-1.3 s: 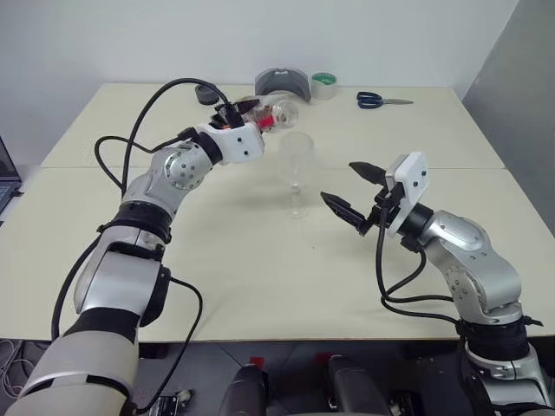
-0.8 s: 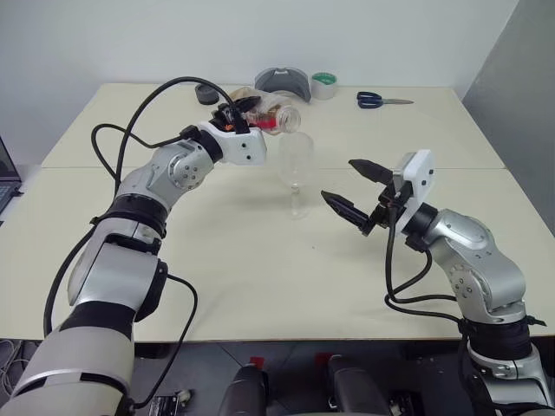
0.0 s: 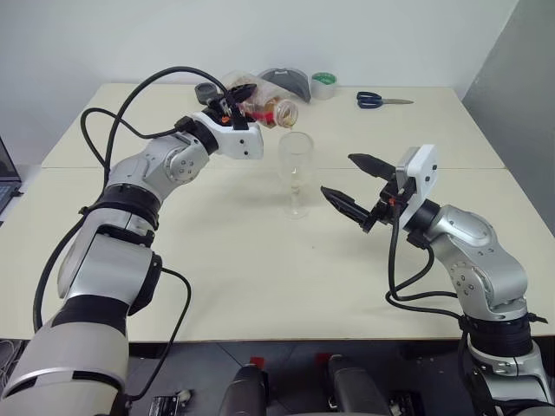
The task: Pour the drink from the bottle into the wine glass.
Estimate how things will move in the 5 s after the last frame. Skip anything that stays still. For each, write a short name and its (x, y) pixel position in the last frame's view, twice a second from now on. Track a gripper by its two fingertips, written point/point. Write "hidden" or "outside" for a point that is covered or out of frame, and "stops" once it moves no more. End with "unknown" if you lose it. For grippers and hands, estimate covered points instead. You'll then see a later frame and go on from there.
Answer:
clear plastic bottle with red stripe: (258, 100) (256, 95) (255, 95) (254, 93) (255, 91) (256, 89) (263, 92) (270, 90) (232, 122) (196, 155) (181, 172)
left gripper: (257, 85)/(243, 114) (256, 80)/(241, 109) (255, 80)/(240, 109) (255, 79)/(240, 108) (257, 76)/(241, 105) (258, 75)/(242, 104) (263, 76)/(247, 105) (273, 86)/(251, 92) (241, 126)/(212, 120) (210, 159)/(177, 158) (201, 176)/(167, 180)
right gripper: (348, 156)/(320, 186) (345, 157)/(318, 189) (341, 163)/(314, 193) (337, 167)/(311, 196) (336, 168)/(310, 198) (336, 168)/(310, 198) (336, 169)/(310, 198) (334, 168)/(308, 198) (320, 176)/(296, 210) (303, 185)/(281, 221) (290, 190)/(269, 225)

